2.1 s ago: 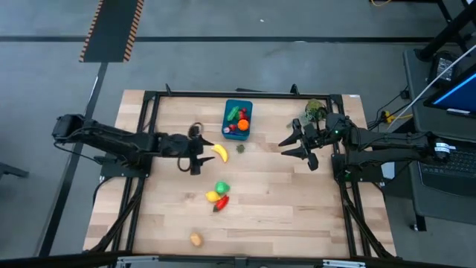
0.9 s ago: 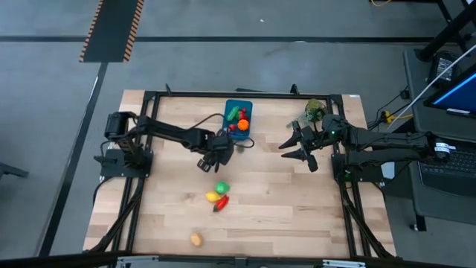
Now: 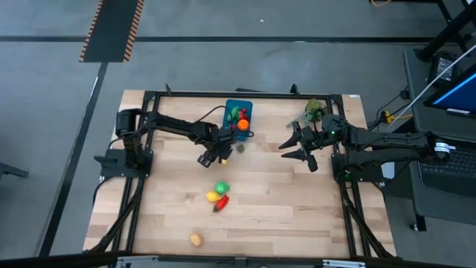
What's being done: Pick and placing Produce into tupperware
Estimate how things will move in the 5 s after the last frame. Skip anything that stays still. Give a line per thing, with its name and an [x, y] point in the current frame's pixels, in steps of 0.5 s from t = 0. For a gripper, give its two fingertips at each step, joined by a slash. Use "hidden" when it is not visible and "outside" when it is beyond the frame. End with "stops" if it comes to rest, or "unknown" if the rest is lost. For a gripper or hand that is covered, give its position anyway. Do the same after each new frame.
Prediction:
yellow banana: [221, 154] [221, 154] [221, 154] [219, 151] [212, 145] [204, 141] [206, 150] [205, 156] [205, 153] [207, 144] [215, 139]
robot's left gripper: [223, 149]/[217, 157] [224, 151]/[218, 160] [221, 153]/[218, 159] [219, 151]/[217, 157] [212, 139]/[211, 146] [206, 138]/[207, 144] [212, 147]/[211, 154] [210, 156]/[208, 162] [211, 151]/[210, 157] [210, 140]/[211, 146] [216, 137]/[217, 142]

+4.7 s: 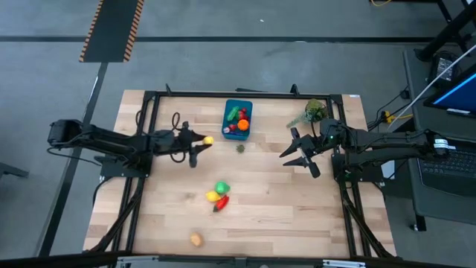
yellow banana: [208, 141] [219, 138] [227, 127] [235, 116] [241, 110] [236, 119] [235, 121] [235, 122] [237, 122] [239, 123] [237, 128]
robot's left gripper: [211, 138]/[212, 144] [222, 135]/[224, 141] [236, 123]/[238, 128] [236, 108]/[238, 113] [238, 111]/[240, 115] [236, 121]/[237, 126] [236, 121]/[237, 127] [236, 122]/[236, 127] [236, 123]/[236, 128] [238, 122]/[238, 128] [233, 121]/[234, 131]

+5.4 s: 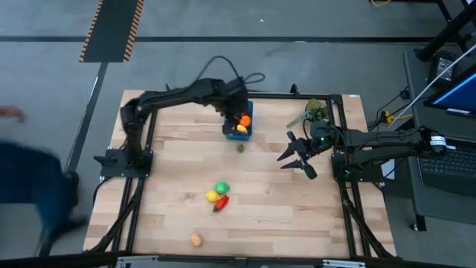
robot's left gripper: [238, 113]/[238, 124] [219, 126]/[220, 137] [203, 142]/[202, 154] [200, 153]/[199, 164] [200, 153]/[199, 164] [200, 155]/[198, 166] [197, 166]/[195, 176] [202, 176]/[201, 188] [211, 184]/[210, 195] [213, 186]/[212, 198] [216, 178]/[214, 193]
robot's right gripper: [281, 168]/[278, 161] [281, 168]/[278, 161] [280, 169]/[277, 162] [272, 177]/[270, 171] [259, 182]/[258, 176] [258, 182]/[257, 176] [258, 183]/[257, 176] [258, 182]/[257, 176] [258, 183]/[257, 176] [259, 186]/[258, 179] [260, 187]/[258, 180]

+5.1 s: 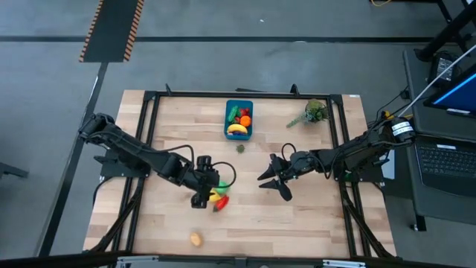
robot's left gripper: [216, 177]/[215, 192] [217, 182]/[216, 198] [218, 180]/[218, 196] [218, 183]/[217, 198] [214, 189]/[212, 204] [216, 187]/[214, 202] [215, 189]/[213, 203] [217, 190]/[215, 204] [215, 192]/[213, 205] [215, 194]/[213, 204] [210, 189]/[209, 198]

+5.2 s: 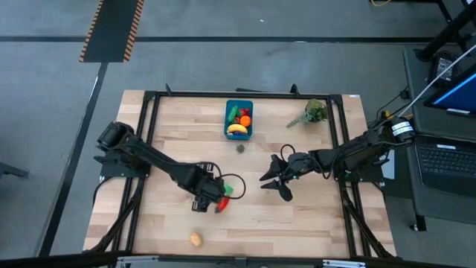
yellow lemon: hidden hidden [199, 164] [202, 163] [204, 162] [210, 151] [219, 132] [226, 126] [234, 119] stops
robot's left gripper: [210, 183]/[209, 193] [208, 165]/[208, 175] [203, 158]/[205, 168] [211, 159]/[213, 169] [211, 161]/[210, 172] [213, 147]/[214, 156] [222, 127]/[226, 135] [234, 118]/[237, 126] [237, 115]/[238, 123] [242, 116]/[242, 124] [241, 119]/[241, 126]
robot's right gripper: [261, 188]/[260, 181] [262, 188]/[260, 181] [262, 188]/[260, 181] [262, 188]/[260, 181] [262, 188]/[260, 181] [261, 185]/[260, 178] [259, 177]/[258, 170] [257, 168]/[257, 161] stops

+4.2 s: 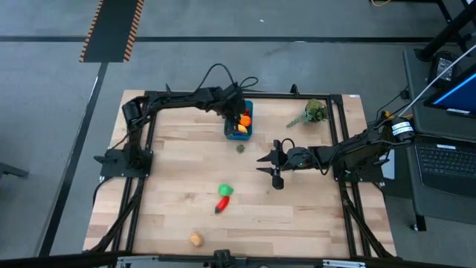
robot's left gripper: [239, 115]/[240, 123] [241, 117]/[241, 124] [241, 120]/[242, 127] [242, 121]/[243, 129] [242, 119]/[243, 129] [239, 120]/[240, 130] [247, 130]/[245, 141] [224, 145]/[223, 159] [209, 160]/[208, 174] [203, 169]/[201, 183] [202, 170]/[200, 184]
robot's right gripper: [257, 169]/[257, 162] [258, 169]/[258, 162] [258, 169]/[258, 162] [258, 169]/[259, 162] [258, 169]/[259, 162] [258, 169]/[259, 162] [258, 169]/[259, 162] [258, 171]/[258, 164] [258, 175]/[257, 168] [258, 181]/[257, 174] [256, 184]/[256, 177]

